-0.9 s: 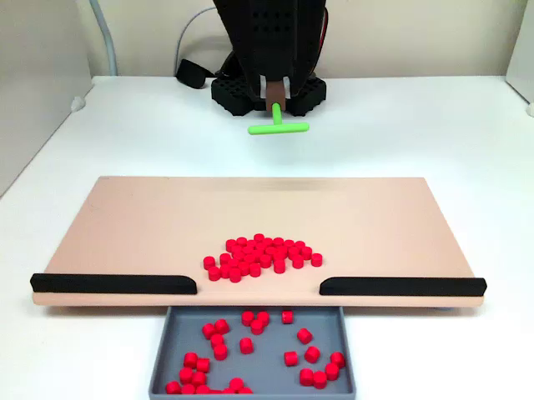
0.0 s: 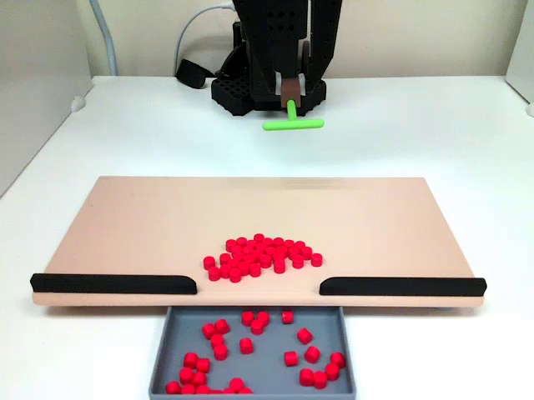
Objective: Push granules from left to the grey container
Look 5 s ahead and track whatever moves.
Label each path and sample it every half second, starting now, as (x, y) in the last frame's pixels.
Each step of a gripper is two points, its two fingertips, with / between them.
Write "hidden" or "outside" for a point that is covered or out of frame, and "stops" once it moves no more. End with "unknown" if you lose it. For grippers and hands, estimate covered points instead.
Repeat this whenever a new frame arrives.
green T-shaped pusher with brown handle: (292, 108) (291, 108) (292, 108) (292, 108) (292, 108) (336, 104) (338, 121) (381, 169) (405, 214) (393, 241) (370, 247)
gripper: (280, 87)/(290, 86) (280, 87)/(290, 86) (280, 87)/(289, 86) (280, 87)/(289, 86) (280, 87)/(290, 86) (332, 81)/(341, 82) (357, 96)/(365, 100) (416, 136)/(421, 140) (449, 200)/(454, 206) (429, 221)/(433, 228) (404, 228)/(407, 236)

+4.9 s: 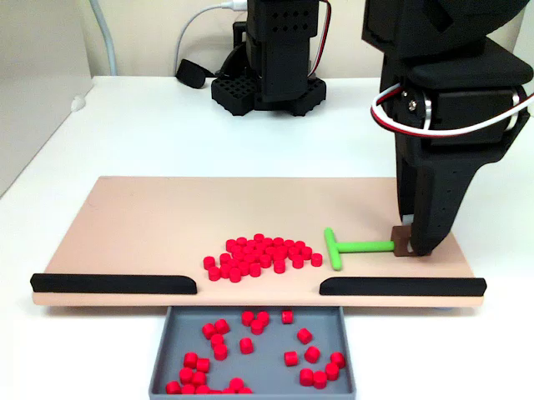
green T-shaped pusher with brown handle: (374, 246) (354, 252) (337, 258) (328, 264) (320, 268) (309, 274) (294, 241) (279, 179) (266, 131) (262, 106) (275, 104)
pile of red granules: (259, 256) (256, 256) (252, 258) (249, 260) (246, 262) (242, 261) stops
gripper: (411, 225)/(414, 232) (387, 231)/(391, 239) (373, 233)/(377, 240) (359, 237)/(365, 244) (346, 241)/(353, 248) (326, 245)/(335, 251) (313, 249)/(323, 253) (304, 196)/(317, 199) (253, 92)/(263, 92) (257, 83)/(267, 82) (264, 82)/(275, 82)

